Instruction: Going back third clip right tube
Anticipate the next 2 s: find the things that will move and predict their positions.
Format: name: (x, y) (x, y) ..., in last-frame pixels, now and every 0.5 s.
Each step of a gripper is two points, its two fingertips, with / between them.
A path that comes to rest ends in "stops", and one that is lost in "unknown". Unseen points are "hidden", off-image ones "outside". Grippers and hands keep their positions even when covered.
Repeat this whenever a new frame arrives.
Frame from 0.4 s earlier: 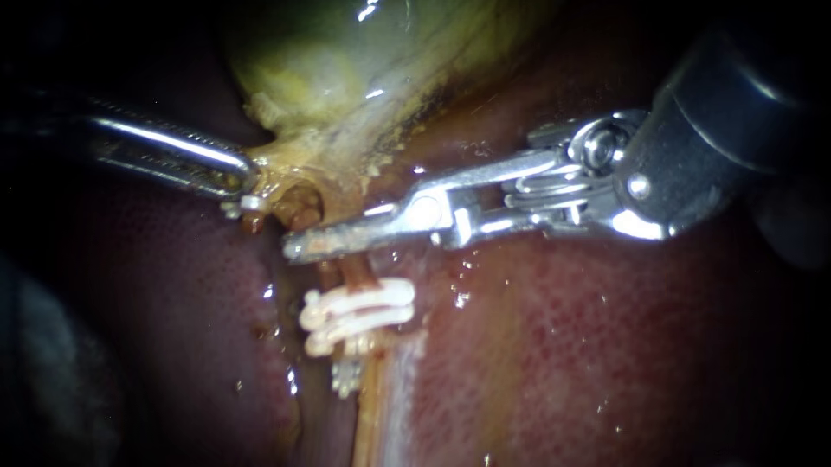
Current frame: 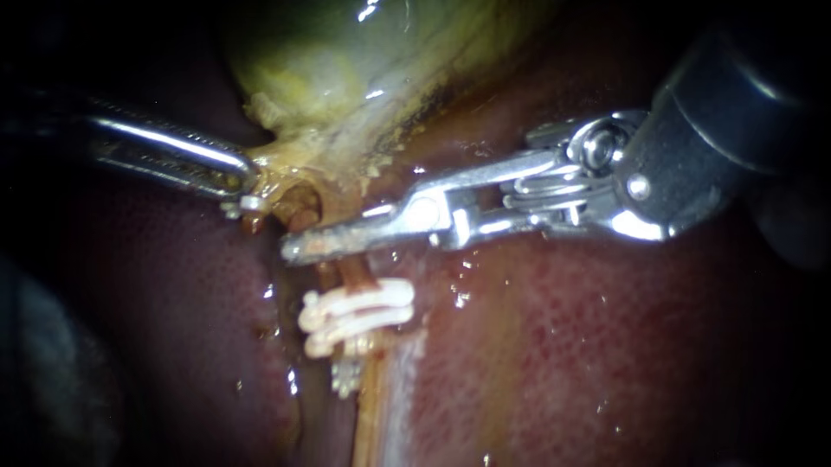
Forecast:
white surgical clip: (335, 244) (347, 249) (343, 254) (350, 258) (355, 261)
right gripper: (284, 243)/(287, 256) (318, 217)/(313, 271) (409, 214)/(406, 302) (467, 211)/(471, 302) (503, 209)/(509, 302)

